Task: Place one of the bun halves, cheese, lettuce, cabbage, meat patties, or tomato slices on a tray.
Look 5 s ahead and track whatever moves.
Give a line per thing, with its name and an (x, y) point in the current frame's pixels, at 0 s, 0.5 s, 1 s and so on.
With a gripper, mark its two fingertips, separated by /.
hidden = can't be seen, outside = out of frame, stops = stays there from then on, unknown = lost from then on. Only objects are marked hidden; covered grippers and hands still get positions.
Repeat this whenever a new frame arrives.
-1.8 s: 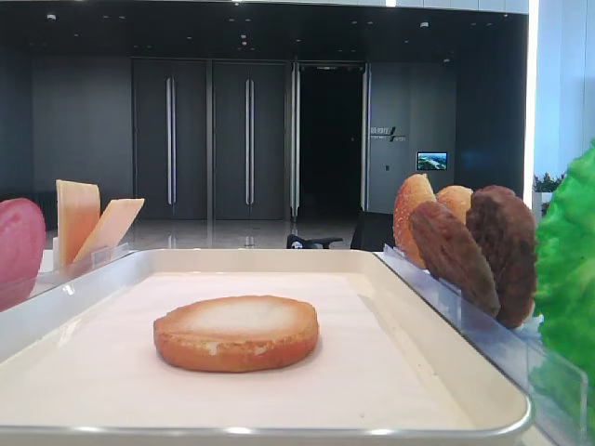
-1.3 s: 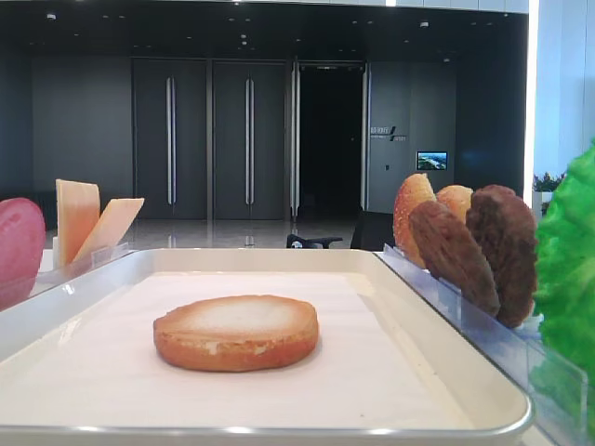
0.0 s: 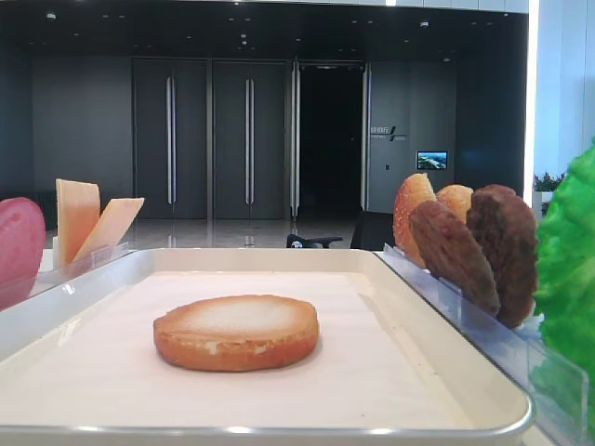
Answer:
green lettuce leaf: (581, 258) (581, 258) (581, 259) (550, 234) (388, 102) (214, 46) (158, 138) (162, 209) (186, 223) (185, 232) (188, 251)
robot's right gripper: outside outside outside outside outside outside (174, 51)/(178, 56) (177, 141)/(181, 145) (213, 158)/(216, 161) (201, 161)/(204, 165) (209, 189)/(213, 192)

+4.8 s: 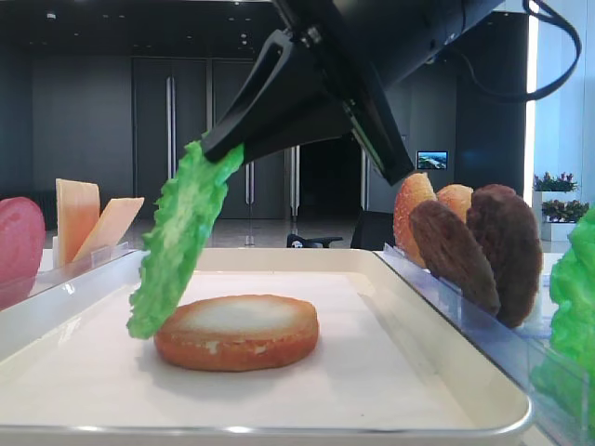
green lettuce leaf: (181, 239) (199, 269) (231, 288) (244, 316) stops
robot's right gripper: (202, 166)/(206, 170) (228, 198)/(232, 202) (262, 217)/(287, 237) (256, 148)/(311, 193) (351, 88)/(402, 126) outside outside stops

